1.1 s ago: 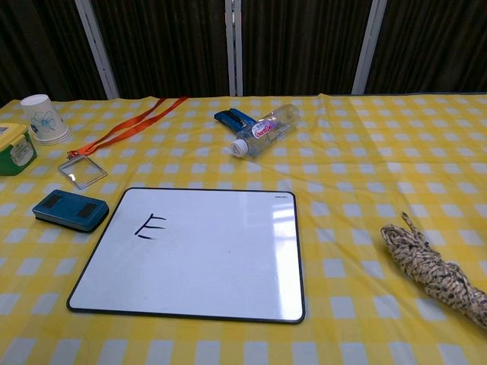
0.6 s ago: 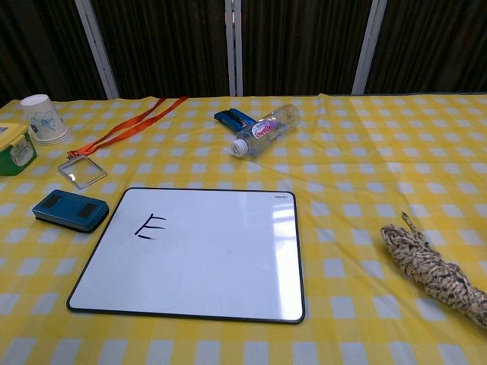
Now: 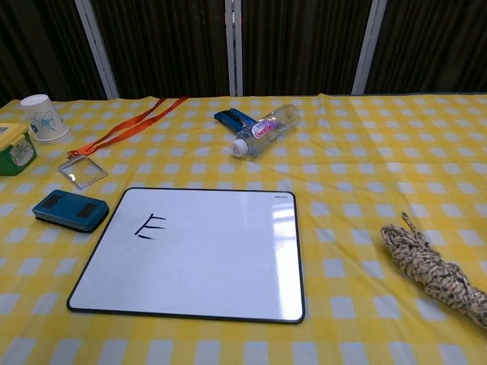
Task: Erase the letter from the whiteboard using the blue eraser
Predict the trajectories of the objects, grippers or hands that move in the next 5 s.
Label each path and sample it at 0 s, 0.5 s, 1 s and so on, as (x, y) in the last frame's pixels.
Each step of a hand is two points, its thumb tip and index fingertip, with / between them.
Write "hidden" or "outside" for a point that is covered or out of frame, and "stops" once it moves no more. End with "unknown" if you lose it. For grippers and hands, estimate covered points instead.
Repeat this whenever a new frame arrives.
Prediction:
blue whiteboard eraser: (71, 211) (71, 211) (71, 211) (71, 211) (76, 203) (120, 169) (180, 209) (171, 220) (152, 211) (166, 211) (210, 220)
left robot hand: outside (9, 215)/(59, 157) (58, 233)/(98, 191) (72, 229)/(104, 195) (90, 219)/(108, 189) (133, 189)/(148, 151) (193, 230)/(208, 190) (184, 238)/(198, 203) (165, 228)/(178, 194) (179, 229)/(193, 194) (223, 239)/(237, 203)

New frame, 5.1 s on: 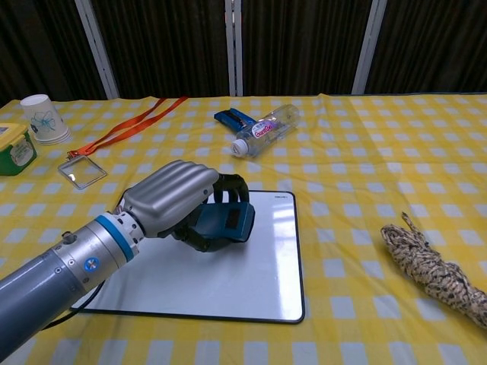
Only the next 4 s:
blue whiteboard eraser: (219, 222) (193, 212) (166, 202) (181, 205) (189, 198) (127, 186) (52, 193) (43, 216) (68, 226)
left robot hand: (231, 241)/(246, 205) (205, 230)/(218, 196) (179, 219)/(192, 187) (194, 222)/(207, 189) (202, 216)/(215, 180) (139, 204)/(153, 167) (64, 211)/(80, 173) (35, 227)/(55, 176) (30, 227)/(56, 154)

